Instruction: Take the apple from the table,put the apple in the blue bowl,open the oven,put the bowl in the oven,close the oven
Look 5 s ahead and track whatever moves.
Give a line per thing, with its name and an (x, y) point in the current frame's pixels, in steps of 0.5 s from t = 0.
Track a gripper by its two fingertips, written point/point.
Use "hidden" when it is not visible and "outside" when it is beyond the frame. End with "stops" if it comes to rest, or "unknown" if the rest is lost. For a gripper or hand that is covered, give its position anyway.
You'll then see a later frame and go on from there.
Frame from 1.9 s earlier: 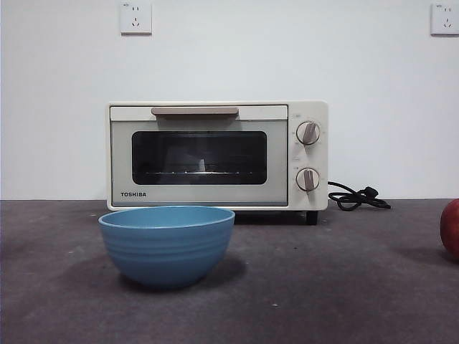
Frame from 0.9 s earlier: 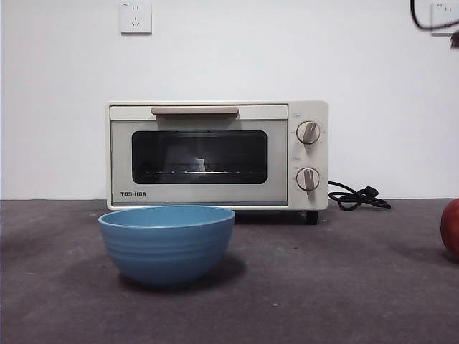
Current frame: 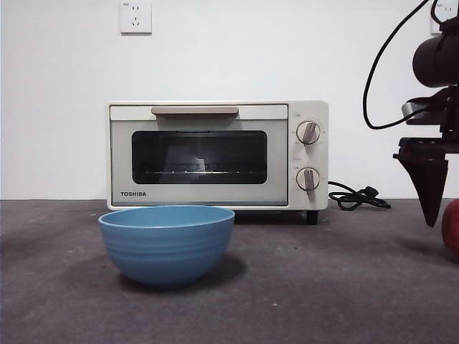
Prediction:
red and yellow apple: (458, 229) (455, 228) (308, 161) (201, 156) (171, 212) (171, 234) stops
left gripper: outside outside outside outside outside outside (45, 96)/(50, 91) (142, 77)/(146, 73) (174, 103)/(178, 99) (176, 110)/(179, 107) (170, 127)/(174, 124)
right gripper: (432, 227)/(458, 226) (449, 244)/(456, 237) (283, 166)/(330, 173) (162, 159)/(238, 168) (128, 217)/(212, 218) (133, 194)/(218, 205) (218, 97)/(257, 105) (349, 62)/(355, 56) outside outside outside

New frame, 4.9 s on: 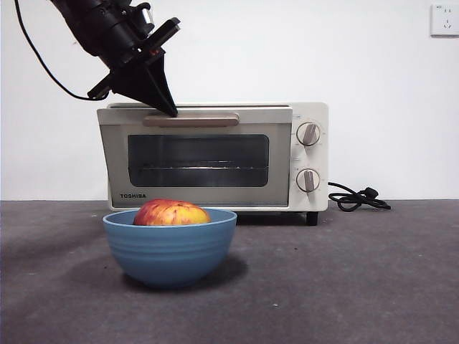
red and yellow apple: (171, 234) (171, 234) (171, 234) (171, 234) (171, 234) (171, 234) (173, 232) (195, 168) (224, 129) (232, 139) (230, 146)
blue bowl: (169, 245) (169, 245) (169, 245) (169, 245) (169, 245) (169, 245) (173, 243) (196, 176) (220, 137) (225, 146) (224, 152)
oven door with glass window: (196, 157) (191, 191) (188, 212) stops
left gripper: (174, 117)/(177, 114) (156, 165)/(160, 162) (139, 172)/(143, 169) (105, 98)/(110, 94) (67, 44)/(75, 39) outside outside outside outside outside outside
right gripper: outside outside outside outside (271, 148)/(288, 156) (227, 201)/(266, 217) (229, 232)/(247, 243) (244, 174)/(248, 179) (257, 137)/(260, 142) (258, 147)/(262, 151) (254, 155)/(257, 159)

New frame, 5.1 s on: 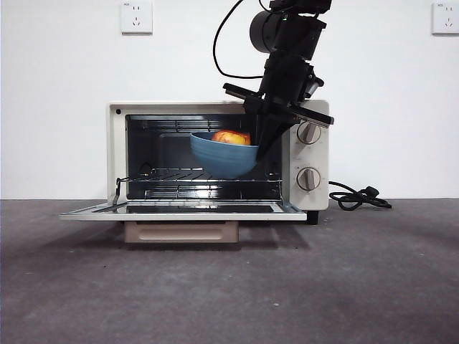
red and yellow apple: (230, 148) (219, 151) (218, 152) (218, 152) (218, 152) (218, 152) (218, 152) (218, 152) (218, 151) (219, 146) (219, 147)
blue bowl: (224, 155) (217, 158) (215, 158) (215, 158) (215, 158) (215, 158) (215, 158) (215, 158) (215, 158) (217, 151) (217, 153)
oven door with glass window: (188, 212) (188, 212) (188, 212) (188, 212) (188, 212) (188, 212) (188, 212) (188, 212) (188, 210) (189, 190) (195, 167)
left gripper: outside outside outside outside (4, 41)/(10, 36) (16, 137)/(22, 131) (33, 196)/(38, 190) (49, 238)/(53, 232) (65, 234)/(70, 229) (85, 202)/(88, 198) (108, 127)/(110, 125)
right gripper: (254, 157)/(257, 161) (243, 150)/(263, 157) (241, 112)/(262, 119) (260, 64)/(283, 67) (244, 11)/(266, 14) outside outside outside outside outside outside

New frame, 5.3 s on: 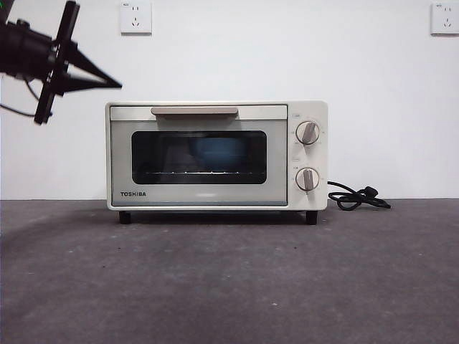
left gripper: (120, 88)/(122, 86) (93, 35)/(96, 31) outside outside outside outside outside outside outside outside outside

